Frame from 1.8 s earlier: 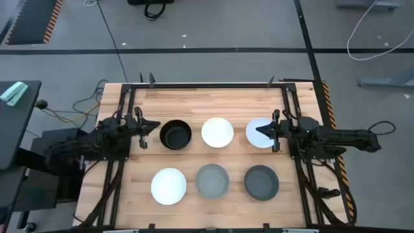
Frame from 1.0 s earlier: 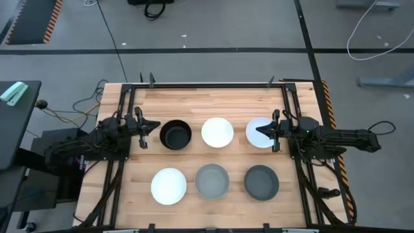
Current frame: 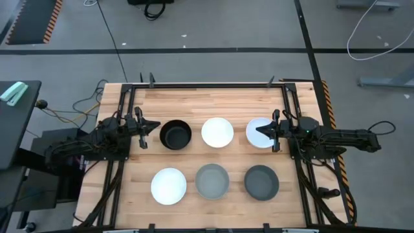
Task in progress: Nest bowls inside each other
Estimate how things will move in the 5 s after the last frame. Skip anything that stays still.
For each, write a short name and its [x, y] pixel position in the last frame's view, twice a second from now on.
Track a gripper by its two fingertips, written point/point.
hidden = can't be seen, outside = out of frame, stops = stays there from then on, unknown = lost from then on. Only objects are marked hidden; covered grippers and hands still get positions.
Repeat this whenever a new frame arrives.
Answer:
robot's left gripper: [161, 123]/[161, 123] [156, 117]/[156, 118] [133, 105]/[132, 106] [119, 99]/[118, 100] [146, 93]/[147, 94] [156, 106]/[157, 107] [161, 115]/[162, 115] [165, 115]/[165, 115] [168, 115]/[169, 116] stops
robot's right gripper: [256, 128]/[256, 128] [256, 127]/[256, 127] [287, 101]/[287, 101] [303, 86]/[302, 86] [277, 88]/[277, 88] [280, 110]/[281, 110] [279, 127]/[279, 127] [268, 134]/[271, 132] [269, 124]/[273, 122] [267, 122]/[270, 120] [266, 123]/[269, 121]

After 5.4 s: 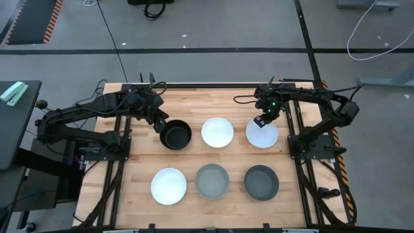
pale blue bowl: [262, 133] [254, 127] [247, 119] [230, 121] [219, 129] [218, 132] stops
robot's left gripper: [169, 115]/[169, 116] [169, 115]/[169, 116] [168, 114]/[169, 115] [166, 108]/[166, 108] [165, 106]/[166, 106] [165, 106]/[165, 106] [165, 106]/[165, 107] [165, 107]/[165, 107] [167, 116]/[167, 116] [167, 123]/[168, 124] [169, 123]/[171, 125]
robot's right gripper: [265, 124]/[267, 122] [265, 123]/[265, 122] [256, 110]/[256, 110] [236, 113]/[236, 113] [226, 119]/[226, 119] [224, 122]/[224, 122] stops

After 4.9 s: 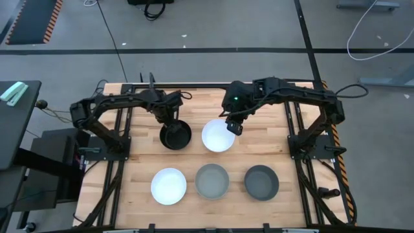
black bowl: [175, 135] [175, 135] [177, 132] [177, 132] [177, 132] [179, 132] [182, 132] [186, 131] [196, 124] [200, 125] [204, 126]
robot's left gripper: [169, 123]/[171, 125] [169, 120]/[171, 122] [169, 124]/[172, 126] [171, 122]/[174, 124] [170, 118]/[172, 120] [168, 122]/[171, 124] [172, 124]/[172, 124] [179, 121]/[179, 121] [191, 112]/[191, 112] [193, 114]/[193, 114] [199, 115]/[199, 115]
robot's right gripper: [226, 123]/[227, 121] [225, 126]/[225, 124] [224, 128]/[224, 126] [223, 128]/[223, 126] [223, 129]/[223, 127] [223, 129]/[223, 127] [226, 128]/[226, 125] [232, 130]/[233, 128] [244, 135]/[245, 135] [239, 140]/[239, 140] [241, 132]/[241, 132]

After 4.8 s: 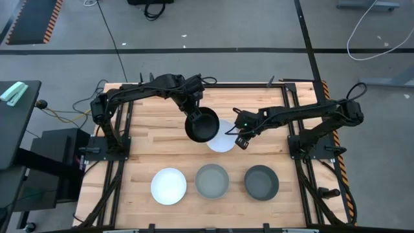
pale blue bowl: [221, 135] [221, 135] [213, 135] [211, 134] [210, 133] [208, 134] [207, 138] stops
white bowl: [221, 137] [221, 137] [213, 136] [211, 135] [210, 135] [208, 135] [207, 139] stops
black bowl: [202, 125] [207, 128] [208, 128] [206, 130] [205, 131] [206, 133] [207, 137] stops
robot's left gripper: [195, 113]/[195, 113] [199, 117]/[199, 117] [200, 117]/[200, 117] [200, 118]/[200, 118] [195, 121]/[195, 121] [199, 121]/[199, 121] [198, 125]/[198, 125] [199, 126]/[200, 126] [200, 122]/[202, 125] [199, 109]/[201, 111] [190, 91]/[192, 93]
robot's right gripper: [239, 135]/[239, 135] [241, 135]/[241, 135] [230, 137]/[230, 137] [232, 121]/[232, 121] [236, 107]/[236, 107] [233, 115]/[233, 115] [232, 120]/[232, 120] [231, 120]/[232, 119] [231, 120]/[232, 119] [232, 124]/[232, 123] [218, 120]/[218, 120]

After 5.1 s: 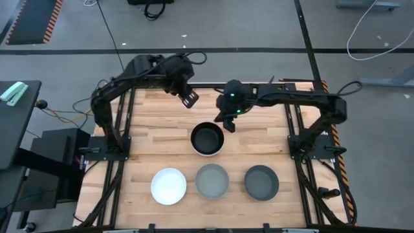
robot's left gripper: [190, 90]/[192, 93] [191, 90]/[193, 93] [194, 88]/[196, 90] [195, 88]/[197, 90] [195, 88]/[197, 90] [192, 89]/[194, 91] [188, 104]/[190, 107] [190, 127]/[191, 131] [186, 143]/[187, 145] [179, 152]/[181, 154] [183, 165]/[185, 167]
robot's right gripper: [214, 122]/[214, 121] [204, 129]/[204, 129] [201, 124]/[201, 124] [202, 126]/[202, 126] [202, 125]/[202, 125] [223, 124]/[223, 123] [254, 147]/[255, 147] [260, 166]/[261, 165] [277, 176]/[277, 175] [277, 182]/[278, 180] [270, 173]/[272, 169]

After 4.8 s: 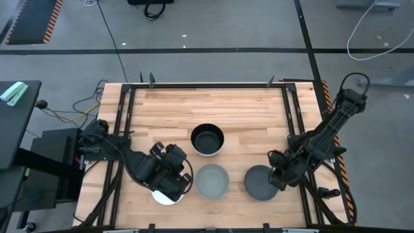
dark gray bowl: [261, 183] [261, 183] [260, 184] [259, 183] [254, 174] [245, 159] [231, 141] [217, 134] [210, 137] stops
robot's left gripper: [181, 158]/[183, 160] [185, 173]/[187, 176] [185, 174]/[186, 177] [187, 173]/[188, 175] [183, 170]/[184, 172] [176, 165]/[177, 166] [171, 156]/[172, 156] [163, 146]/[163, 146] stops
robot's right gripper: [272, 176]/[274, 173] [269, 170]/[272, 166] [267, 174]/[269, 170] [267, 172]/[269, 170] [264, 165]/[264, 165] [254, 151]/[254, 151] [240, 127]/[240, 127] [225, 123]/[225, 123] [217, 125]/[217, 125] [218, 122]/[218, 122] [215, 127]/[215, 127]

